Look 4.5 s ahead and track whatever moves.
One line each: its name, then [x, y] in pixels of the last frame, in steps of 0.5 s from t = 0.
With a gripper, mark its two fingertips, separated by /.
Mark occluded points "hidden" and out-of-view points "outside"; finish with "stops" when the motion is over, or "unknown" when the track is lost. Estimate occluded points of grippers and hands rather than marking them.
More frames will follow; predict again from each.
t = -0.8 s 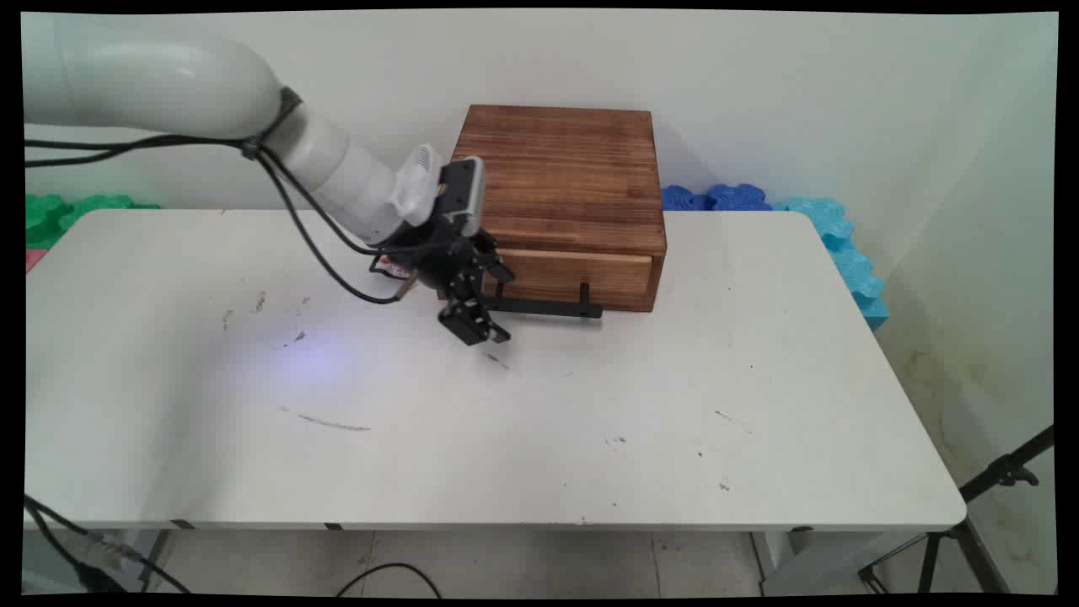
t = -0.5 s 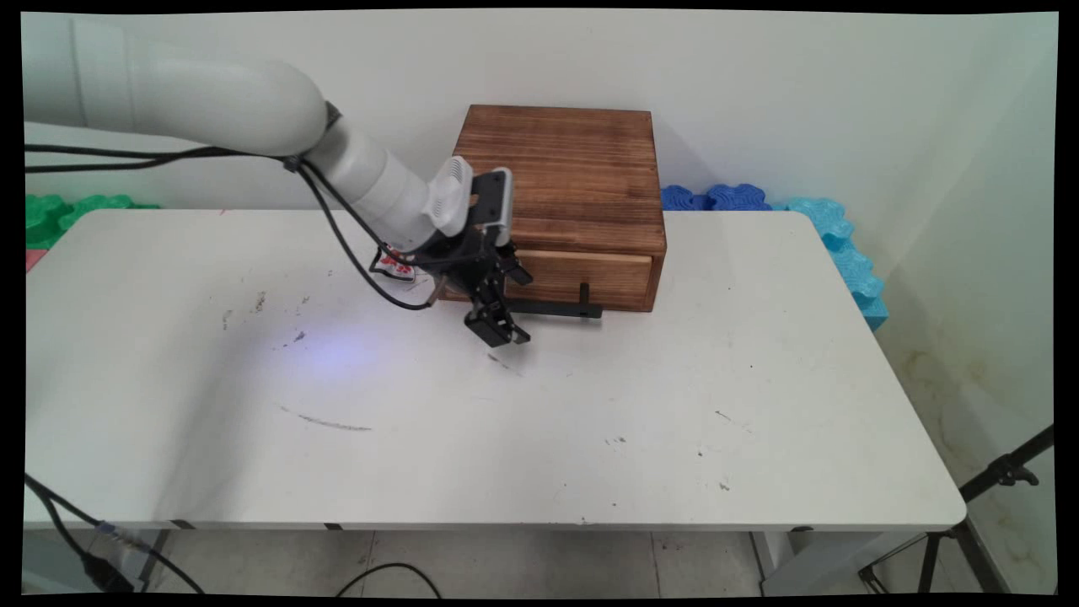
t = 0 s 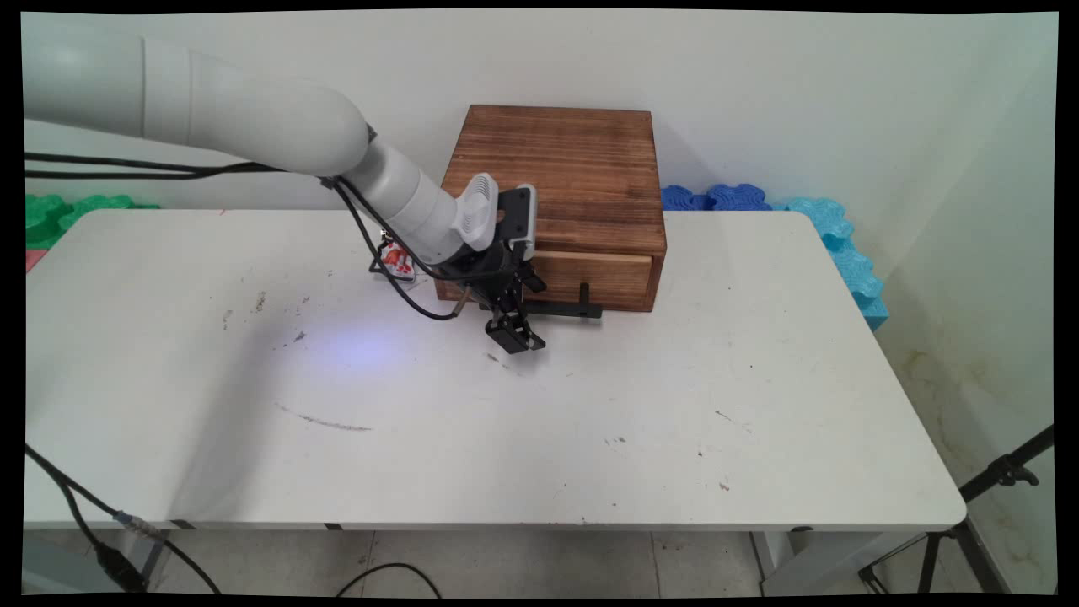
wooden drawer with black handle: [550, 224] [550, 224] [550, 224] [549, 230] [548, 241] [547, 261] [546, 283] [544, 306] [541, 328] [539, 347]
blue flat box: hidden hidden hidden hidden hidden [550, 271] [548, 293] [545, 316] [543, 336] [541, 354]
yellow snack packet: hidden hidden hidden hidden hidden hidden [582, 263] [581, 283] [580, 302] [578, 319]
black robot gripper: [545, 287]/[543, 346] [550, 294]/[550, 351] [551, 301]/[553, 359] [550, 313]/[552, 371] [550, 329]/[551, 389] [548, 355]/[549, 418] [544, 384]/[545, 451] [539, 415]/[537, 488] [534, 442]/[528, 520] [528, 467]/[519, 550]

